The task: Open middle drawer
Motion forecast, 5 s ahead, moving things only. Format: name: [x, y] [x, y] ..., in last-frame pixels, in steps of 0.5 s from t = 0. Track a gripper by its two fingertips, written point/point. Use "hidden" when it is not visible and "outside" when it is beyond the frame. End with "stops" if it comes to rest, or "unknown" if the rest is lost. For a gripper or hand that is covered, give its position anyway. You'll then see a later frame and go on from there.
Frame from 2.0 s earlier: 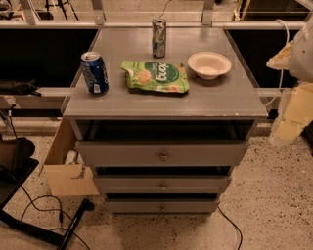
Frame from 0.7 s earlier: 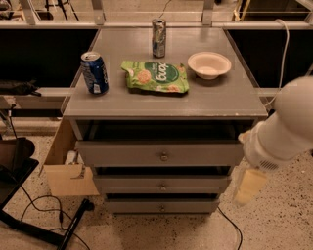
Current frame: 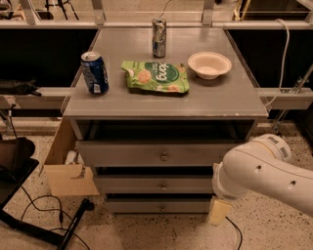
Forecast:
robot gripper with yellow fingers: [214, 166]/[213, 224] [215, 165]/[214, 223] [208, 170]/[208, 225] [199, 175]/[201, 225] [196, 172]/[199, 220] [194, 170]/[198, 216] [194, 170]/[197, 213] [194, 173]/[196, 206] [196, 176]/[198, 201] [200, 179]/[201, 196] [201, 180]/[202, 197]

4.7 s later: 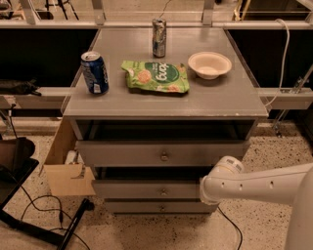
gray wooden drawer with knob: [162, 185] [162, 185] [162, 186] [162, 186] [162, 186] [162, 185] [162, 185] [162, 187] [161, 191] [161, 194] [162, 195]
robot gripper with yellow fingers: [201, 180]/[202, 194] [201, 180]/[202, 199] [201, 181]/[202, 203] [201, 180]/[202, 207] [201, 176]/[203, 211] [201, 172]/[204, 215] [201, 175]/[204, 212] [203, 181]/[204, 203] [205, 190]/[205, 204] [207, 197]/[206, 210] [208, 199]/[208, 212]

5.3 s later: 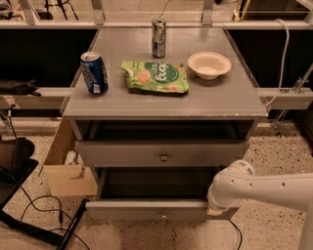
gray wooden drawer with knob: [162, 196] [162, 198] [162, 199] [162, 201] [162, 202] [162, 203] stops
robot gripper with yellow fingers: [209, 200]/[208, 213] [209, 201]/[209, 217] [209, 204]/[210, 220] [210, 207]/[210, 223] [210, 212]/[210, 224] [210, 215]/[211, 227] [211, 218]/[212, 229] [212, 212]/[214, 237] [213, 205]/[217, 245] [214, 204]/[218, 248] [214, 214]/[217, 248]

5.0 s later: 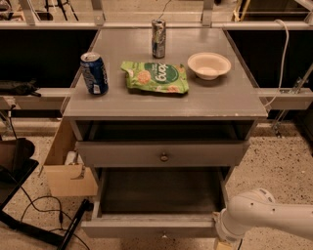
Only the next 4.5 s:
robot gripper with yellow fingers: [214, 214]/[217, 248] [216, 219]/[216, 246] [216, 221]/[216, 243] [216, 221]/[216, 241] [216, 220]/[215, 239] [216, 220]/[216, 238] [216, 221]/[216, 238] [216, 221]/[216, 239] [216, 220]/[216, 240] [219, 215]/[226, 247]

